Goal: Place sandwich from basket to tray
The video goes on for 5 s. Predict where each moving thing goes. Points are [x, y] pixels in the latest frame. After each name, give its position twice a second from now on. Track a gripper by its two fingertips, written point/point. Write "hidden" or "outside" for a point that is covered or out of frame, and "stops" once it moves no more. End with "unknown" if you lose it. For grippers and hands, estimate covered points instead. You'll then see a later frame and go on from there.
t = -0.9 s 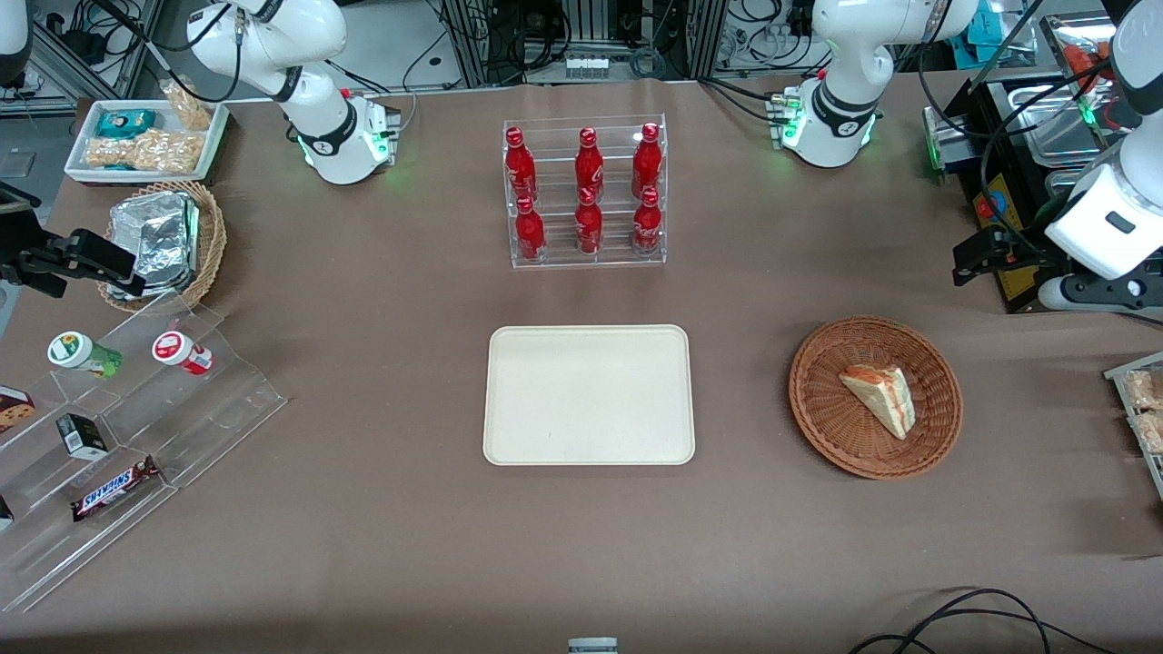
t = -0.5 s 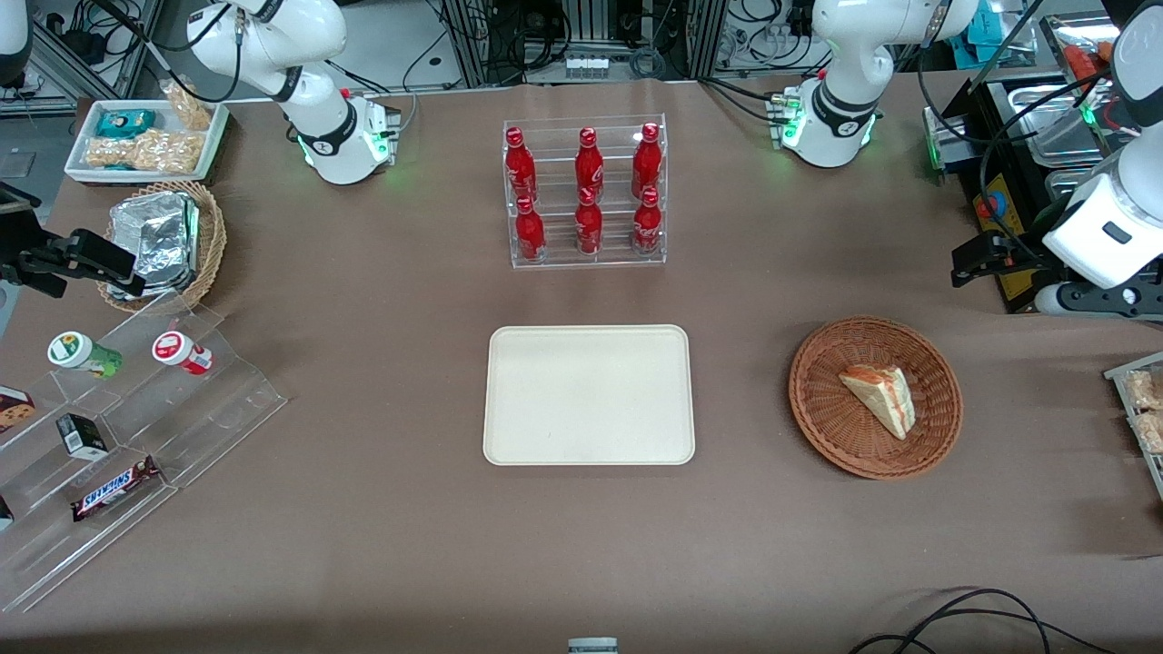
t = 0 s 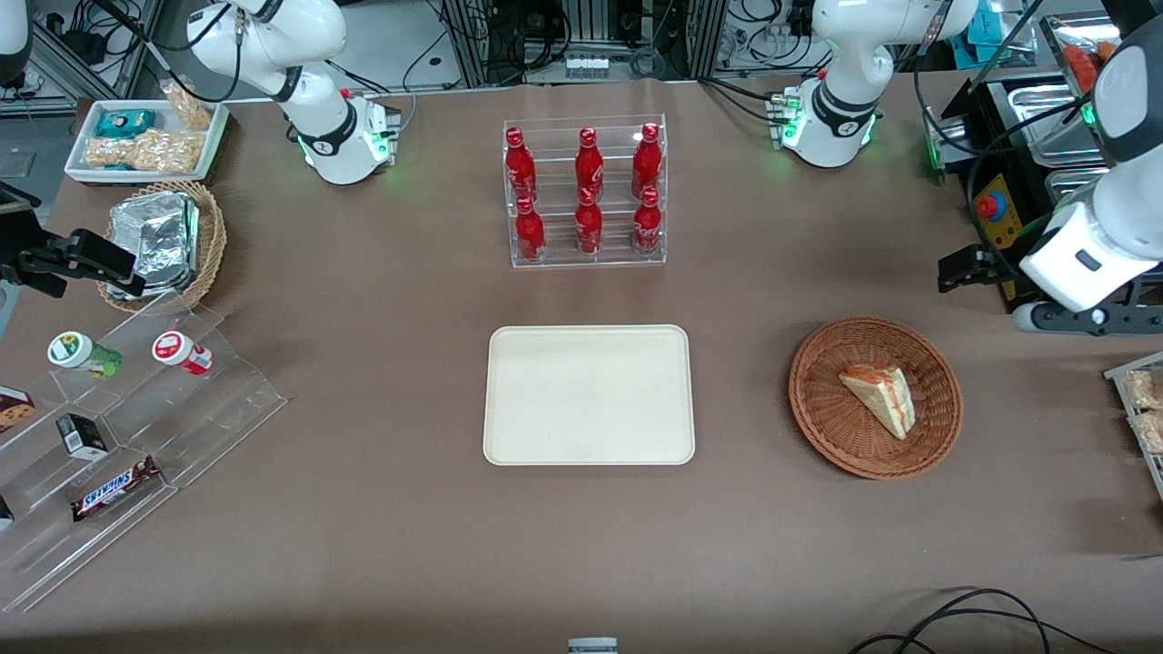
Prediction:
triangular sandwich: [881, 398] [881, 398] [881, 398] [881, 398] [881, 397] [872, 377] [753, 390] [639, 401] [587, 392] stops
gripper: [944, 285]/[1014, 288] [909, 325]/[971, 325] [878, 365]/[928, 349] [876, 403]/[903, 365] [877, 399]/[890, 379] [880, 372]/[886, 365] [758, 378]/[765, 374] [633, 381]/[640, 379] [585, 376]/[592, 374] [574, 381]/[598, 376] [568, 360]/[623, 348]

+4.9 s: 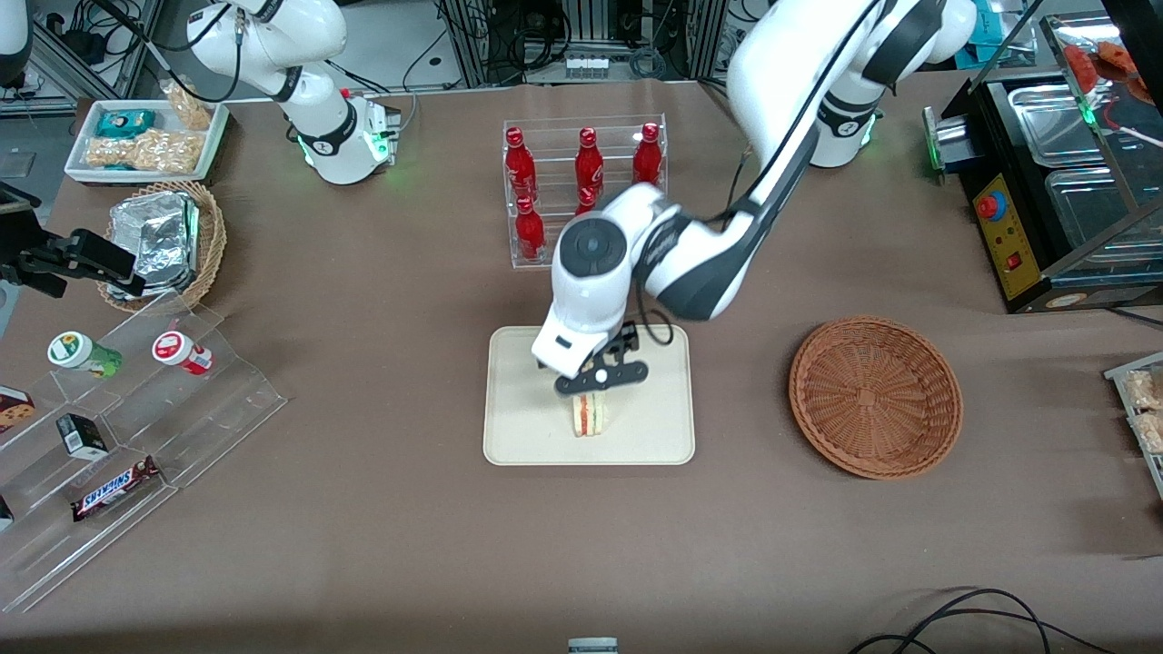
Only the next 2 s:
gripper: [561, 370]/[613, 359] [649, 361]/[703, 339] [772, 372]/[827, 350] [866, 293]/[930, 280] [914, 269]/[983, 269]

